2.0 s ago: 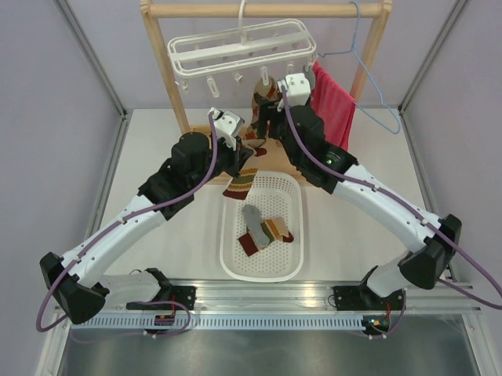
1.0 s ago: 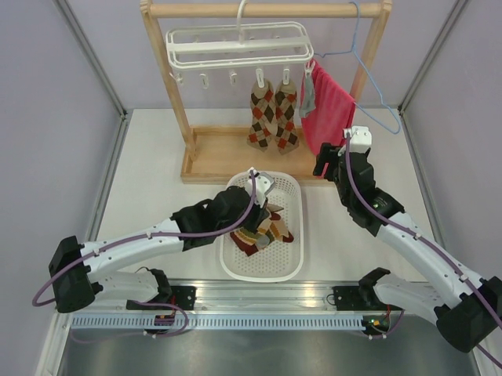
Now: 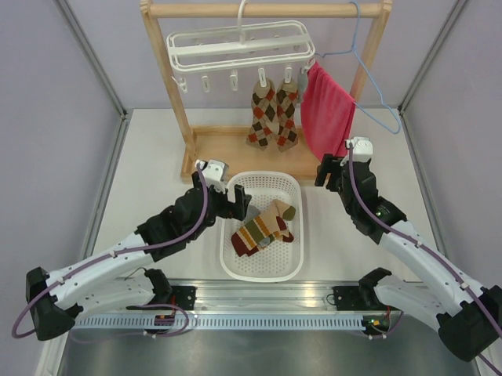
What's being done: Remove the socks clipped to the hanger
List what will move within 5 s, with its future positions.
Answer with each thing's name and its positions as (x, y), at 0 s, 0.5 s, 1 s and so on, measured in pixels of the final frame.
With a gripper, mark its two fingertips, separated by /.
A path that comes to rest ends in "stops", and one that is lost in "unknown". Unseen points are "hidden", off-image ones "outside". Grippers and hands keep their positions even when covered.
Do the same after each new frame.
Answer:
argyle sock: (262, 114) (260, 114) (263, 114) (262, 114) (260, 113) (257, 111) (251, 116) (259, 136) (249, 143) stops
argyle sock: (287, 114) (284, 113) (287, 114) (285, 113) (285, 112) (285, 111) (285, 113) (283, 111) (279, 118) (276, 126) (277, 126)
robot's left gripper: (223, 187)/(249, 195) (227, 170)/(249, 174) (232, 137)/(253, 140) (239, 108)/(263, 114) (248, 104)/(264, 109) (253, 107)/(253, 107) (248, 103)/(248, 103) (255, 123)/(255, 123) (252, 140)/(252, 140) stops
robot's right gripper: (319, 167)/(343, 169) (320, 174)/(342, 175) (319, 176)/(341, 176) (318, 180)/(340, 180) (319, 182)/(340, 181) (319, 184)/(340, 184) (320, 185)/(341, 184) (314, 158)/(334, 157) (277, 121)/(300, 117) (254, 103)/(278, 99) (245, 84)/(270, 80)

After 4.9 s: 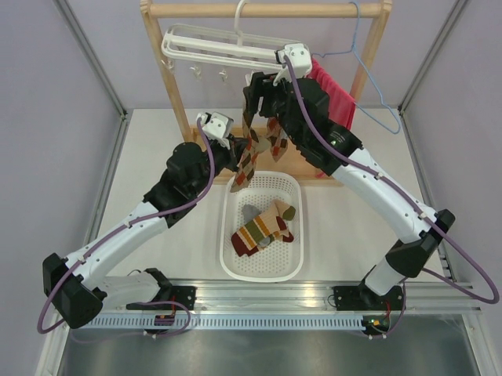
argyle sock: (249, 144) (245, 143) (240, 142) (238, 142) (235, 140) (236, 140) (237, 140) (245, 144) stops
robot's left gripper: (248, 139)/(248, 139) (244, 138)/(244, 138) (240, 137)/(240, 137) (238, 136)/(238, 136) (233, 133)/(233, 133) (233, 133)/(233, 133) (236, 134)/(236, 134) (245, 137)/(245, 137) stops
robot's right gripper: (246, 89)/(271, 85) (226, 90)/(253, 85) (232, 88)/(259, 84) (235, 89)/(261, 86) (238, 86)/(257, 85) (252, 80)/(252, 80) (253, 83)/(253, 83) (244, 87)/(270, 87) (244, 88)/(272, 89) (267, 92)/(297, 93) (273, 99)/(298, 96)

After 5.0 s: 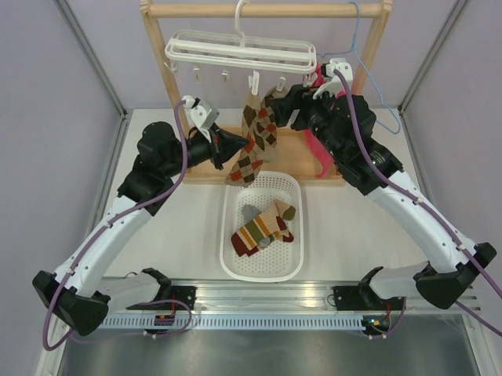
argyle sock: (248, 143) (247, 146) (246, 149) (246, 151) (246, 152) (246, 153) stops
argyle sock: (268, 123) (271, 127) (274, 131) (273, 132) (267, 130) (278, 135) (269, 130) (276, 130) (275, 128) (270, 127) (267, 118)
white clip hanger: (241, 52) (238, 51) (234, 51) (232, 51) (231, 51) (232, 52) (231, 52) (232, 53) (238, 55) (235, 57) (228, 59)
grey sock: hidden hidden hidden (295, 118) (296, 116) (296, 116) (293, 116) hidden (304, 103) (306, 102) (304, 96)
wooden rack: (266, 93) (266, 93) (266, 93) (266, 93) (266, 93) (266, 93) (266, 93) (266, 93) (266, 93) (261, 94) (255, 96)
robot's left gripper: (248, 140)/(248, 140) (246, 150)/(246, 150) (244, 152)/(244, 152) (244, 153)/(244, 153) (244, 155)/(244, 155) (244, 156)/(244, 156) (247, 159)/(247, 159) (248, 159)/(248, 159) (248, 160)/(248, 160) (249, 163)/(249, 163) (248, 165)/(248, 165)
robot's right gripper: (272, 100)/(296, 97) (257, 97)/(273, 91) (244, 101)/(257, 96) (234, 94)/(245, 90) (233, 88)/(241, 84) (235, 87)/(243, 84) (238, 80)/(246, 76) (246, 87)/(256, 85) (254, 90)/(263, 88) (242, 95)/(250, 94) (234, 82)/(241, 81)

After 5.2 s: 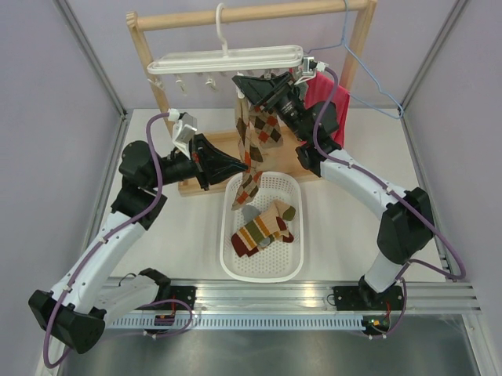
argyle sock: (248, 155) (248, 157) (252, 180) (246, 183) (240, 185) (249, 199) (256, 217) stops
argyle sock: (267, 114) (266, 120) (263, 130) (264, 125) stops
grey sock: (300, 92) (300, 96) (297, 98) (293, 102) (292, 107) (292, 110) (289, 107) (288, 105) (289, 106) stops
robot's left gripper: (248, 165)/(248, 165) (248, 166)/(248, 166) (250, 173)/(250, 173) (244, 165)/(244, 165) (237, 162)/(237, 162) (251, 183)/(251, 183) (254, 202)/(254, 202) (233, 195)/(258, 202) (210, 169)/(236, 168) (230, 135)/(253, 140) (244, 123)/(265, 131)
robot's right gripper: (234, 78)/(239, 78) (236, 83)/(239, 83) (236, 86)/(238, 86) (241, 96)/(251, 95) (255, 127)/(269, 125) (291, 157)/(306, 157) (311, 168)/(328, 171) (314, 180)/(330, 183) (315, 181)/(331, 184) (315, 180)/(331, 183) (310, 182)/(326, 184)

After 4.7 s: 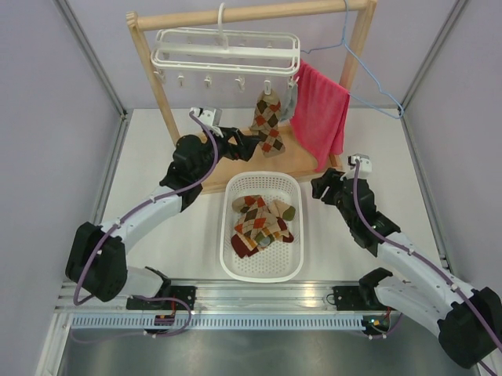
argyle sock: (267, 124) (264, 127) (261, 126) (269, 142) (262, 144) (259, 146) (257, 151) (252, 154) (249, 158) (252, 164) (251, 168)
grey sock: (289, 103) (292, 110) (292, 109) (291, 101) (288, 115) (278, 120) hidden (284, 124) (276, 126) hidden hidden
robot's left gripper: (237, 129)/(259, 136) (249, 124)/(267, 131) (260, 131)/(260, 131) (264, 145)/(264, 145) (261, 153)/(261, 153) (258, 155)/(258, 155) (255, 157)/(255, 157) (251, 162)/(251, 162) (243, 162)/(243, 162) (250, 171)/(250, 171) (251, 175)/(251, 175)
robot's right gripper: (313, 180)/(329, 183) (308, 183)/(324, 185) (307, 183)/(322, 185) (309, 170)/(325, 172) (289, 121)/(308, 121) (267, 105)/(286, 103) (253, 109)/(270, 105) (251, 104)/(269, 99) (249, 105)/(264, 100) (248, 118)/(262, 113) (239, 118)/(251, 113)

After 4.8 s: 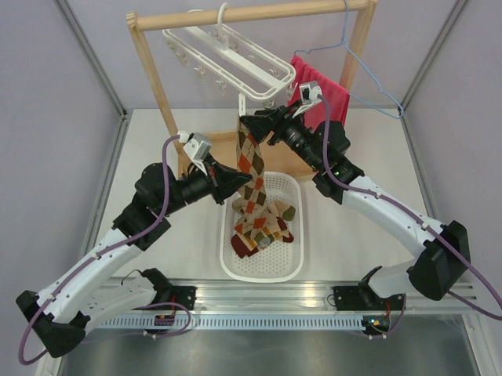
argyle sock: (252, 168) (249, 167) (249, 166) (251, 166) (252, 185) (251, 192) (249, 194) (249, 207) (256, 224) (266, 242) (270, 252)
robot's left gripper: (251, 175)/(251, 175) (252, 175)/(252, 175) (252, 176)/(252, 176) (251, 175)/(251, 175) (252, 177)/(252, 177) (251, 178)/(251, 178) (248, 176)/(248, 176) (246, 195)/(246, 195) (267, 219)/(267, 219) (269, 237)/(276, 241) (245, 223)/(269, 231)
robot's right gripper: (243, 116)/(256, 112) (233, 115)/(244, 110) (227, 107)/(238, 102) (232, 101)/(237, 100) (235, 100)/(238, 99) (242, 113)/(254, 110) (253, 133)/(266, 129) (281, 154)/(296, 153) (297, 168)/(311, 170) (304, 179)/(318, 181) (306, 180)/(320, 183)

